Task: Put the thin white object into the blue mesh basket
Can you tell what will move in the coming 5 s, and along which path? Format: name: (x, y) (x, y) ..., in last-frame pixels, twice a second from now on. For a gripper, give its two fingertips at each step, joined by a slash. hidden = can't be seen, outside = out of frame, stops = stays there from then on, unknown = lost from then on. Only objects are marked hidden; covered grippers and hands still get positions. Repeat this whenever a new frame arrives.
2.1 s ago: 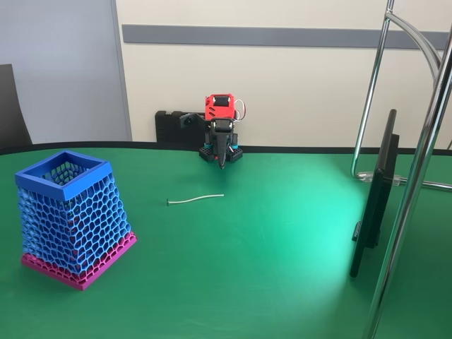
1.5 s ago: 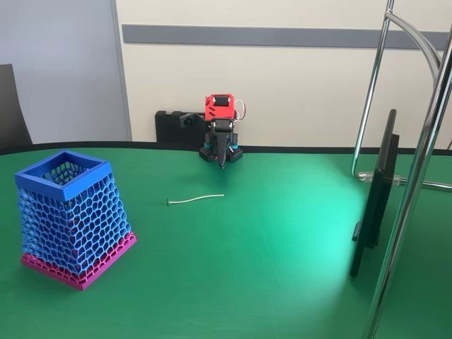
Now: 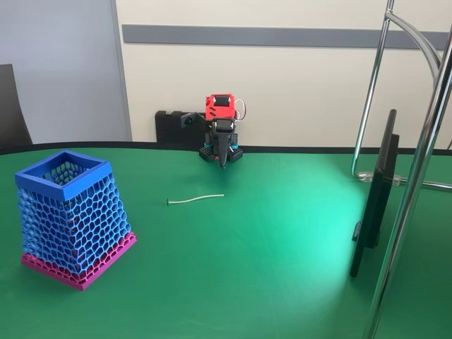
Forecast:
gripper: (223, 170)/(223, 170) (223, 170)/(223, 170) (220, 166)/(220, 166) (203, 165)/(203, 165) (190, 177)/(190, 178) (186, 187)/(187, 189) (183, 193)/(185, 196) (179, 196)/(181, 199) (174, 200)/(176, 203) (171, 202)/(173, 205) (171, 203)/(173, 205)

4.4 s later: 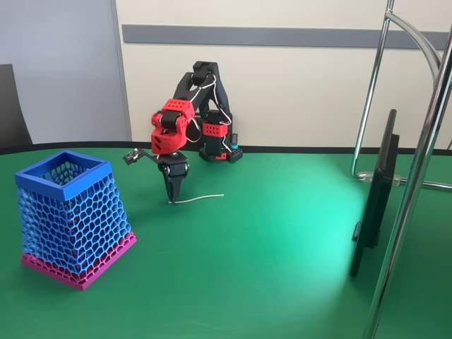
thin white bent stick: (196, 199) (196, 199) (196, 199) (194, 197) (192, 195) (182, 184) (158, 165) (126, 142) (93, 120) (61, 98) (57, 123)
gripper: (172, 201)/(174, 204) (171, 203)/(173, 205) (171, 203)/(172, 205) (171, 202)/(171, 204) (170, 200)/(170, 201) (156, 181)/(156, 182) (130, 155)/(130, 154) (87, 123)/(88, 121) (63, 92)/(64, 89) (42, 66)/(43, 64) (37, 93)/(37, 91)

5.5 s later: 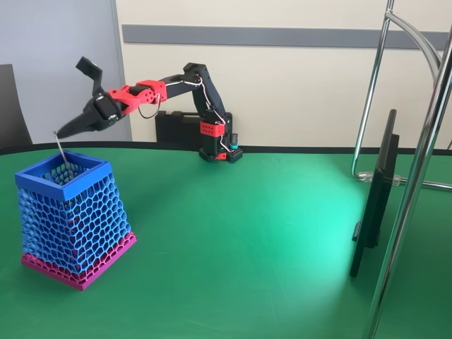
gripper: (53, 136)/(54, 134) (83, 157)/(85, 154) (132, 139)/(132, 138) (179, 145)/(179, 145) (204, 161)/(204, 161) (211, 169)/(211, 169) stops

